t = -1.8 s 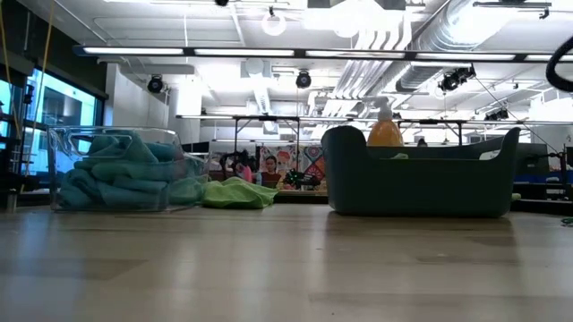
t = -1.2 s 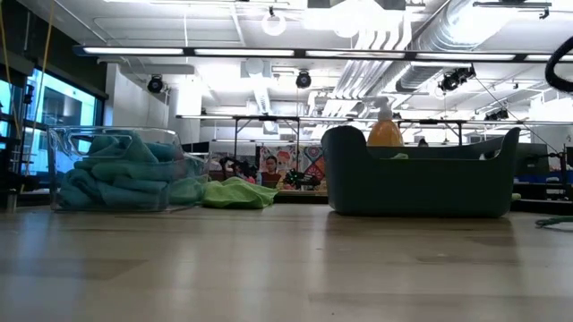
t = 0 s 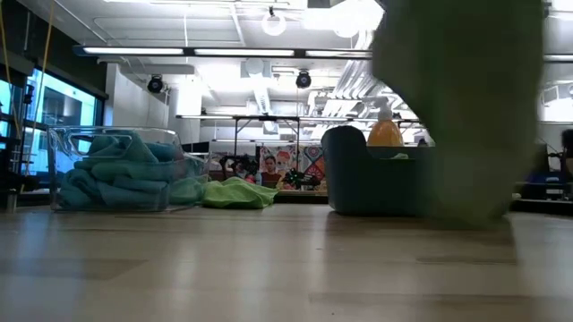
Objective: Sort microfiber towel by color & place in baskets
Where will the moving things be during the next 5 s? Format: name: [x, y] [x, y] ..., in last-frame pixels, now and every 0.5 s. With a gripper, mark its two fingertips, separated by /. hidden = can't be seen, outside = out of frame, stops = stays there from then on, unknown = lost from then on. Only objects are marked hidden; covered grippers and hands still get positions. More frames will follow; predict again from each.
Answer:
pale green towel: [466, 89] [425, 51] [422, 53] [411, 82] [406, 119] [418, 150] [426, 168] [430, 177] stops
robot's right gripper: outside outside outside [403, 29]/[403, 29] [396, 82]/[396, 82] [409, 132]/[409, 132] [396, 161]/[396, 161] [402, 205]/[402, 205] [383, 187]/[404, 190] [368, 146]/[390, 151] [365, 79]/[382, 89]

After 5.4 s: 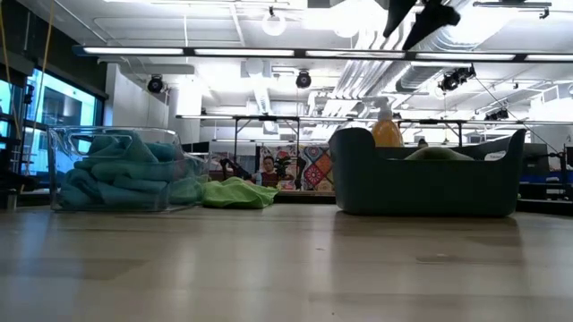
robot's right gripper: [386, 38]/[404, 51] [385, 41]/[400, 53] outside/[357, 18] [361, 10]/[369, 31] [409, 83]/[433, 87] [422, 130]/[447, 131] [424, 133]/[450, 134] [458, 114]/[489, 110] [469, 159]/[503, 158] [477, 179]/[511, 181] [480, 187]/[509, 190]

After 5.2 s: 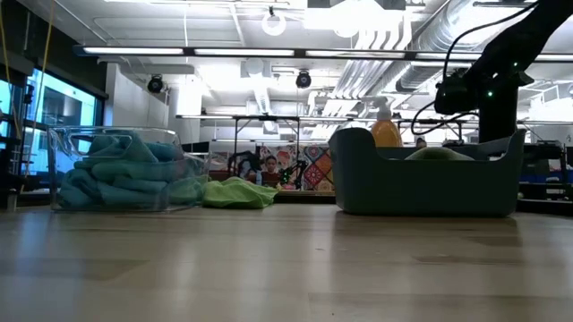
bright green towel: [482, 194] [476, 148] [455, 73] [425, 57] [419, 63] [413, 69] [410, 84] [415, 132] [416, 150] [414, 161] [413, 158]
robot's right gripper: [489, 188]/[498, 189] [473, 124]/[473, 124] [466, 36]/[466, 36] [416, 7]/[416, 7] outside outside [401, 53]/[401, 53] [414, 110]/[414, 110] [408, 147]/[408, 147] [409, 192]/[409, 192] [394, 188]/[411, 186]

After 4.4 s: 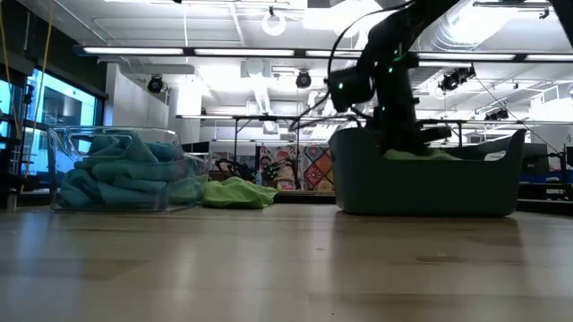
bright green towel: [229, 193] [229, 193] [229, 193] [229, 193] [229, 193] [229, 193] [229, 193] [229, 193] [229, 193] [233, 194] [246, 184]
robot's left gripper: outside outside outside outside outside outside [267, 52]/[274, 37] [260, 142]/[269, 140] [243, 181]/[250, 184] [235, 198]/[241, 201] [242, 195]/[242, 195]
robot's right gripper: [407, 185]/[407, 185] [399, 192]/[411, 190] [382, 175]/[406, 176] [372, 101]/[394, 112] outside outside outside outside outside outside outside

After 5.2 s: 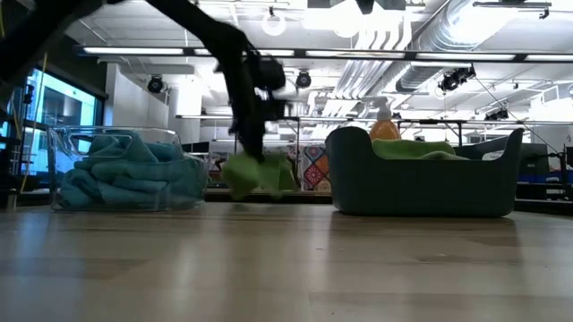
bright green towel: [258, 174] [251, 63] [253, 28] [268, 45] [280, 59] [281, 61] [294, 61] [334, 66] [407, 91] [423, 131] [424, 148]
robot's left gripper: [256, 164]/[256, 164] [250, 55]/[250, 55] outside [261, 36]/[261, 36] [272, 37]/[272, 37] [272, 37]/[272, 37] [270, 31]/[270, 28] [219, 26]/[219, 16] [218, 27]/[222, 14] stops
robot's right gripper: outside outside outside outside/[294, 2] [281, 28]/[287, 39] [287, 40]/[288, 40] [287, 39]/[287, 39] [333, 40]/[333, 40] [398, 66]/[398, 66] [412, 128]/[412, 128] [401, 183]/[401, 183]

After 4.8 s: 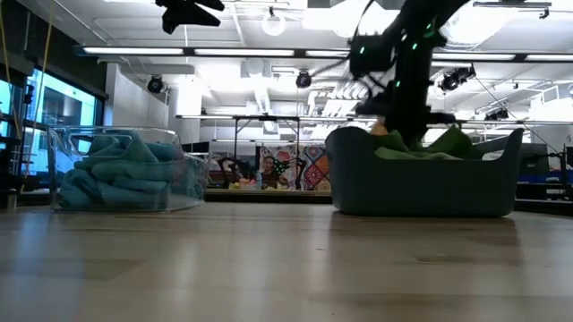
robot's left gripper: [219, 23]/[222, 10] [219, 23]/[222, 10] [218, 23]/[222, 11] [218, 23]/[222, 12] [223, 15]/[226, 1] outside outside [41, 21]/outside outside outside outside
robot's right gripper: [400, 160]/[400, 160] [401, 188]/[407, 187] [389, 134]/[408, 138] [385, 72]/[400, 84] outside/[312, 9] outside outside outside [318, 21]/[318, 47] [323, 37]/[326, 61] [322, 41]/[326, 64]

